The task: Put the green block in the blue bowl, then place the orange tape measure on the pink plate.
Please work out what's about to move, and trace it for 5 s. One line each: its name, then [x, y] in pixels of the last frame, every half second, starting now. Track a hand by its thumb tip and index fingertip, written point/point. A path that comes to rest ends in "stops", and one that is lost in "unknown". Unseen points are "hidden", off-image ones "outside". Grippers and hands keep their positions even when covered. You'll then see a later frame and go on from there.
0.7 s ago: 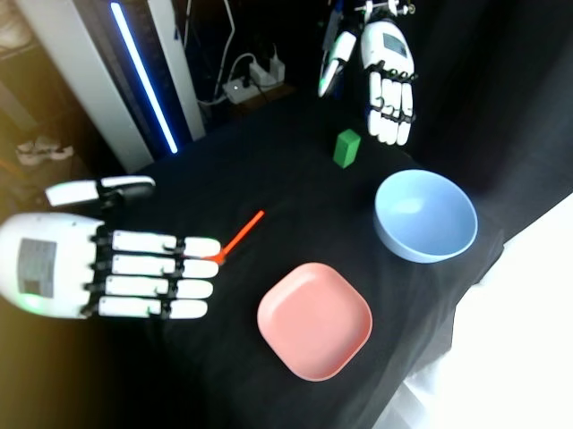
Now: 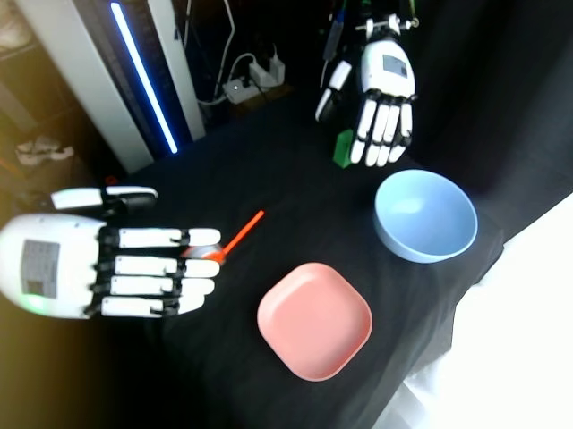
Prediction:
green block: [346, 148] [351, 145] [355, 143] [369, 144] [417, 161] [409, 206] [411, 213] [414, 220] stops
left robot hand: [157, 196]/[219, 236] [158, 197]/[220, 236] [159, 198]/[221, 235] [160, 199]/[221, 235] [162, 199]/[223, 236] [165, 209]/[226, 239] [165, 206]/[227, 238] [166, 203]/[229, 237] [173, 218]/[235, 241] [184, 233]/[237, 244] [189, 239]/[228, 245]
right robot hand: [318, 120]/[355, 162] [327, 124]/[355, 157] [337, 127]/[356, 153] [354, 134]/[368, 153] [402, 152]/[426, 171] [397, 196]/[420, 221] [365, 152]/[403, 179] [333, 108]/[386, 138] [318, 94]/[378, 126] stops

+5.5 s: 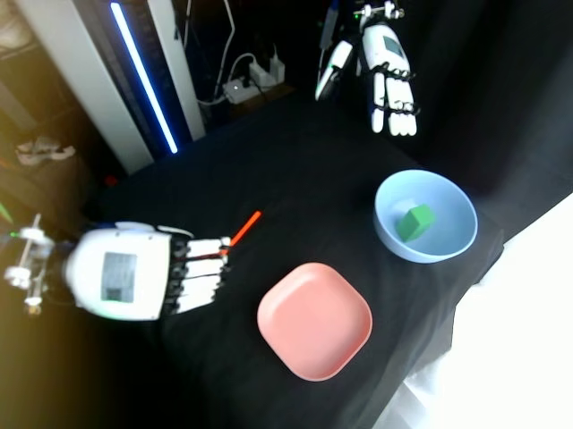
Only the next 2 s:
orange tape measure: [203, 255] [242, 265] [281, 283] [294, 310] [315, 329]
left robot hand: [194, 239]/[227, 245] [250, 237]/[285, 247] [300, 248]/[335, 265] [297, 268]/[343, 295] [291, 210]/[399, 254]

